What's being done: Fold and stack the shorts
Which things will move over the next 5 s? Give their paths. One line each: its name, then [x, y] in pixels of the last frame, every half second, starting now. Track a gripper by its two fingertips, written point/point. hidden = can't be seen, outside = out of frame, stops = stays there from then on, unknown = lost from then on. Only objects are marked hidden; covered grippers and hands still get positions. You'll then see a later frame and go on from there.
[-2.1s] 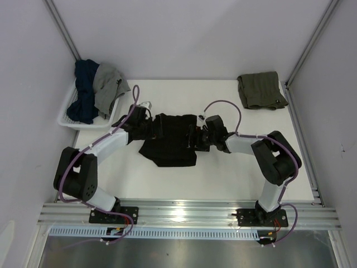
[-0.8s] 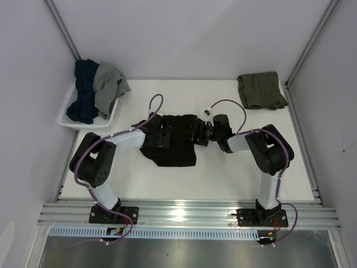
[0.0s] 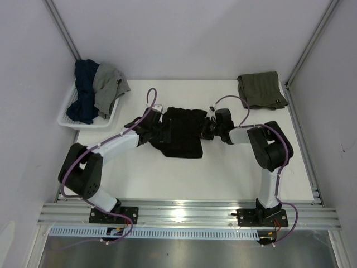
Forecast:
black shorts: [180, 133] [202, 110] [203, 107] [190, 131] [189, 132] [189, 132] [189, 132] [189, 132] [189, 132] [189, 130] [188, 129]
robot's left gripper: [152, 138]/[170, 139] [153, 144]/[171, 144] [154, 145]/[171, 146] [162, 129]/[179, 129] [152, 128]/[169, 126] [148, 130]/[162, 123] [152, 131]/[165, 124] [156, 128]/[165, 123] [159, 124]/[161, 123] [158, 122]/[158, 122] [155, 122]/[164, 116]
robot's right gripper: [193, 135]/[193, 135] [212, 111]/[213, 111] [214, 112]/[215, 112] [196, 135]/[208, 141] [202, 115]/[215, 117] [193, 112]/[202, 113] [189, 111]/[197, 112] [189, 108]/[191, 109] [191, 106]/[191, 106] [197, 101]/[197, 101] [197, 102]/[202, 105]

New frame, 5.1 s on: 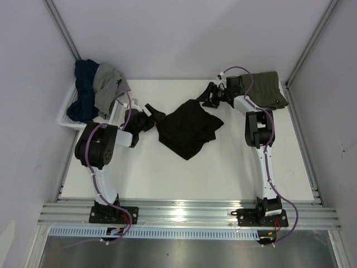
black shorts: [188, 128] [188, 128] [188, 128] [188, 128] [187, 128] [186, 128] [189, 121] [199, 108] [204, 103] [214, 96] [225, 89]
robot's left gripper: [154, 122]/[164, 114] [149, 122]/[160, 115] [165, 115]/[182, 115] [163, 130]/[180, 131] [168, 134]/[185, 136] [169, 134]/[186, 136] [169, 136]/[186, 138] [167, 140]/[184, 142] [164, 145]/[181, 147] stops
robot's right gripper: [197, 101]/[203, 105] [209, 102]/[219, 108] [203, 139]/[214, 147] [196, 139]/[206, 147] [193, 132]/[201, 140] [187, 126]/[194, 135] [194, 129]/[194, 130] [210, 108]/[211, 109] [214, 107]/[215, 107] [222, 98]/[223, 98] [237, 86]/[237, 87]

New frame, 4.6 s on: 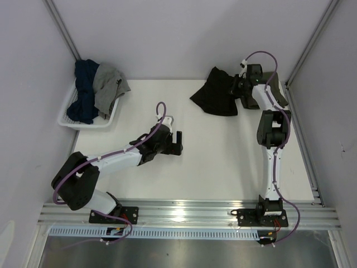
black shorts: [218, 94] [227, 88] [233, 85] [252, 78] [258, 84] [263, 88] [264, 88] [262, 89] stops
robot's right gripper: [227, 94]/[228, 94] [236, 84]/[237, 85] [239, 81]/[239, 82] [263, 75]/[263, 76] [269, 89]/[269, 90] [274, 91]/[273, 92] [269, 89]/[269, 90] [268, 90]/[264, 100] [280, 88]/[278, 103] [283, 80]/[283, 85] [269, 72]/[269, 72]

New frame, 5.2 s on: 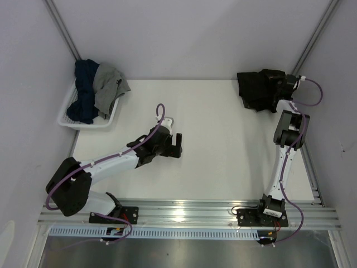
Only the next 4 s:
robot's left gripper: [164, 147]/[181, 150] [165, 146]/[182, 149] [163, 141]/[180, 144] [160, 142]/[178, 145] [160, 143]/[178, 146] [159, 142]/[177, 145] [153, 144]/[171, 148] [141, 148]/[158, 150] [136, 153]/[154, 155]
robot's right gripper: [267, 74]/[267, 74] [268, 76]/[267, 80] [273, 67]/[271, 79] [262, 67]/[261, 73] [249, 77]/[248, 83] [257, 64]/[257, 77] [274, 73]/[279, 87] [241, 125]/[254, 129] [239, 146]/[254, 151]

